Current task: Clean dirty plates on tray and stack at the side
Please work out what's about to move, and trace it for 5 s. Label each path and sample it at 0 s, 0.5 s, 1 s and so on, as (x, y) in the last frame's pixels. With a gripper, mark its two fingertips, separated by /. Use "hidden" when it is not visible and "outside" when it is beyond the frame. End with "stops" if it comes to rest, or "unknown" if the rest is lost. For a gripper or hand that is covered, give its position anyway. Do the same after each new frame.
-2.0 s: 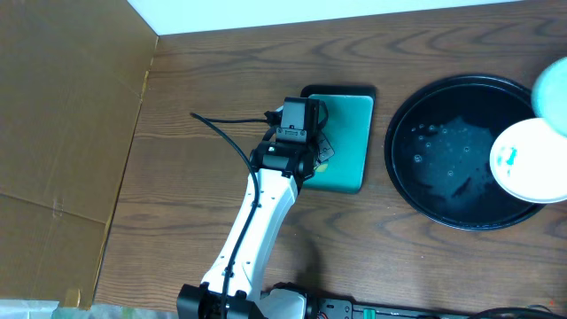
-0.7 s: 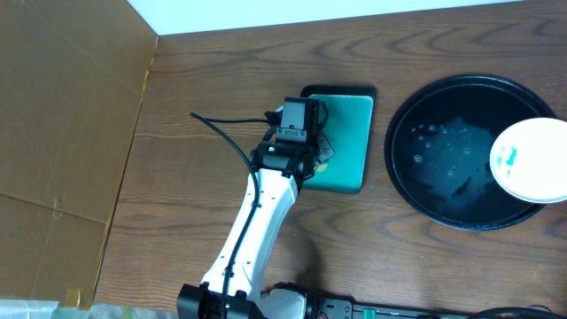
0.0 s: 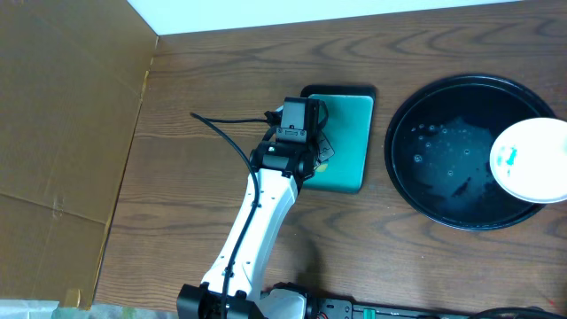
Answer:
white plate: (537, 160) (529, 158) (521, 156) (493, 148) (466, 147) (458, 150) (456, 151) (453, 151) stops
green and yellow sponge: (316, 150) (316, 149) (316, 148) (330, 142) (375, 133) (422, 136) (447, 144) (443, 144) (430, 137) (443, 137) (428, 122)
left gripper: (304, 144)/(319, 147) (304, 144)/(319, 147) (304, 144)/(319, 146) (317, 137)/(332, 140) (363, 126)/(378, 132) (413, 128)/(427, 138) (439, 136)/(452, 148) (436, 137)/(450, 147) (424, 132)/(438, 141) (436, 131)/(449, 141) (421, 118)/(436, 128)
right gripper: outside outside (563, 162)/(565, 166) (538, 149)/(541, 153) (507, 145)/(510, 150) (497, 149)/(499, 154) (496, 150)/(498, 154) (492, 150)/(495, 154) stops

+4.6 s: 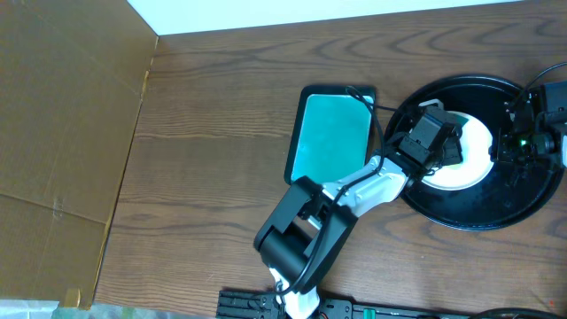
white plate: (450, 151) (449, 151) (448, 151) (449, 151) (449, 151) (449, 151) (449, 151) (448, 151) (448, 151) (455, 138) (465, 129)
green and yellow sponge: (449, 137) (423, 118) (397, 98) (375, 99) (427, 100) (435, 99) (428, 97) (420, 96) hidden (341, 129) (334, 134)
left gripper: (441, 131)/(455, 142) (416, 115)/(431, 124) (392, 99)/(408, 106) (366, 99)/(382, 105) (416, 98)/(431, 106) (424, 97)/(439, 105) (417, 97)/(433, 104) (410, 97)/(426, 104) (397, 121)/(412, 128) (333, 125)/(349, 128) (323, 128)/(345, 131)
right gripper: (489, 151)/(492, 155) (489, 149)/(492, 155) (490, 148)/(493, 154) (489, 135)/(493, 151) (479, 146)/(485, 153) (476, 149)/(483, 153) (475, 148)/(483, 152) (475, 147)/(482, 152) (475, 144)/(482, 151) (470, 131)/(477, 139) (473, 118)/(480, 122)

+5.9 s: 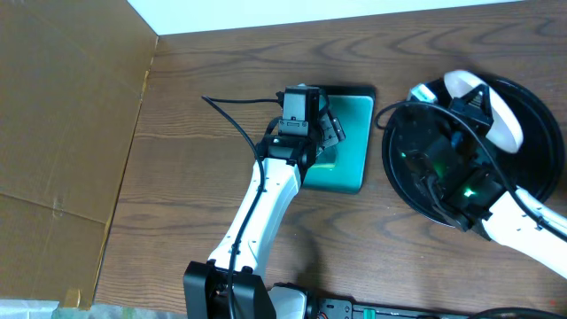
white plate: (484, 112) (500, 108) (517, 104) hidden hidden hidden hidden hidden hidden hidden hidden
right gripper: (479, 96)/(486, 92) (512, 103)/(519, 103) (546, 110)/(551, 114) outside outside outside outside outside outside outside outside

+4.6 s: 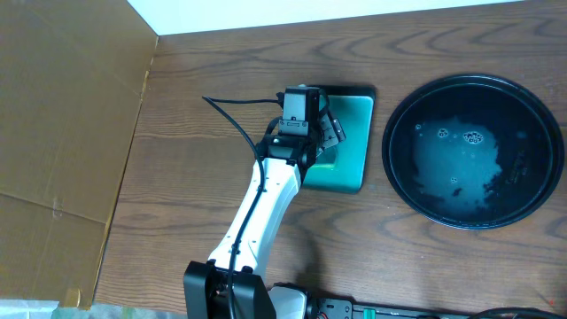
left gripper: (304, 135)/(338, 136) (304, 135)/(338, 136) (304, 135)/(338, 136) (304, 135)/(338, 136) (304, 135)/(338, 136) (304, 135)/(338, 136) (304, 135)/(338, 136) (296, 145)/(332, 146) (286, 157)/(324, 159) (276, 170)/(316, 172) (275, 176)/(315, 176)

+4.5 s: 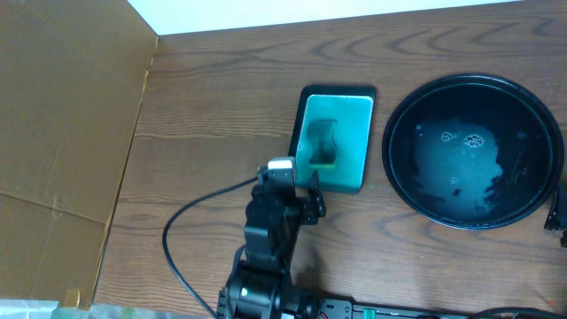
left gripper: (276, 170)/(316, 172) (275, 176)/(315, 176) (273, 180)/(312, 178) stops

